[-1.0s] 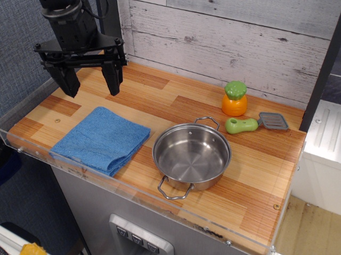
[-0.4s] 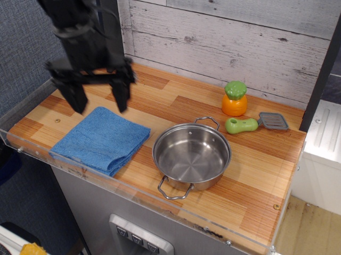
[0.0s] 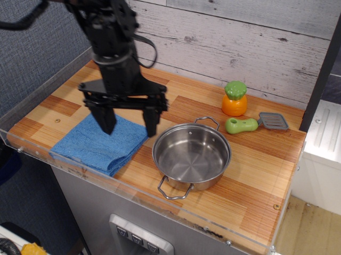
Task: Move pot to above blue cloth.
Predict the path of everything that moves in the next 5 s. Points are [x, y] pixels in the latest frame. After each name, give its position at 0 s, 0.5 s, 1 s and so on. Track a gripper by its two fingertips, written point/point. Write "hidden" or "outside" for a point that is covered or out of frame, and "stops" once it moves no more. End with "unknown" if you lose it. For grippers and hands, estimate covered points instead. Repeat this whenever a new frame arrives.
stainless steel pot: [191, 157] [191, 157] [194, 158] [201, 160] [207, 165] [195, 151] [178, 103] [145, 80] [132, 78] [124, 78] [122, 79]
black robot gripper: [109, 134]/[151, 137] [129, 152]/[170, 156] [142, 161]/[176, 165] [155, 167]/[171, 169] [163, 169]/[173, 171] [153, 150]/[163, 151] [136, 106]/[147, 105] [108, 86]/[117, 84] [100, 83]/[108, 81] [92, 90]/[103, 87] [84, 96]/[110, 90]

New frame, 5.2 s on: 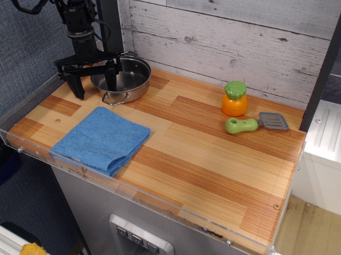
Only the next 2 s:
black robot gripper: [81, 99]/[112, 91] [81, 85]/[116, 80] [92, 67]/[128, 62] [98, 60]/[134, 55] [99, 60]/[135, 55]

